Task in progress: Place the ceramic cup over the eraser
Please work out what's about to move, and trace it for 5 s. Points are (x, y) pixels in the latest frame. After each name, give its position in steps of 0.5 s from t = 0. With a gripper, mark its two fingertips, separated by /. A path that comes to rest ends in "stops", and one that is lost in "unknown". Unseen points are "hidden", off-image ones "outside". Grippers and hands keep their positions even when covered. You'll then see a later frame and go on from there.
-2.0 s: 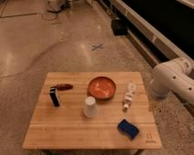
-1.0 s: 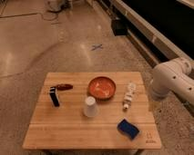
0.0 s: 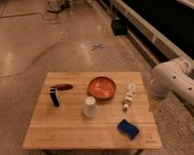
robot's right gripper: (149, 110)/(144, 92) (138, 110)/(132, 92) (120, 106)/(112, 91) (109, 106)/(100, 91) (100, 107)/(91, 93) (91, 109)/(81, 96) (84, 111)/(73, 99) (84, 111)/(74, 98) (99, 104)/(90, 92) (100, 105)/(90, 92) (97, 107)/(87, 95)

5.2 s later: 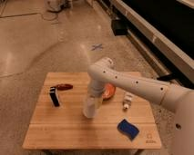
white cup: (90, 108) (90, 108) (90, 108) (90, 108) (90, 108) (90, 108) (89, 107) (86, 107) (79, 101) (74, 90) (66, 84)
robot's right gripper: (96, 108)/(85, 96) (94, 110)/(83, 97) (94, 110)/(83, 97) (94, 109)/(83, 97) (95, 107)/(84, 95) (92, 108)/(82, 97) (88, 103)/(86, 101) (82, 102)/(81, 101) (76, 95)/(75, 94) (71, 86)/(70, 85) (63, 81)/(62, 80)

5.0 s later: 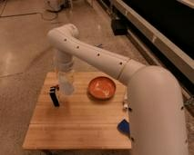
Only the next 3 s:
white cup: (66, 84) (59, 85) (53, 87) (55, 91) (56, 93) (56, 95) (56, 97)
robot's right gripper: (63, 81)/(62, 80) (54, 80)/(53, 79) (48, 82)/(47, 82) (51, 85)/(49, 84) (57, 92)/(46, 88) (61, 96)/(43, 87) (63, 95)/(45, 86)

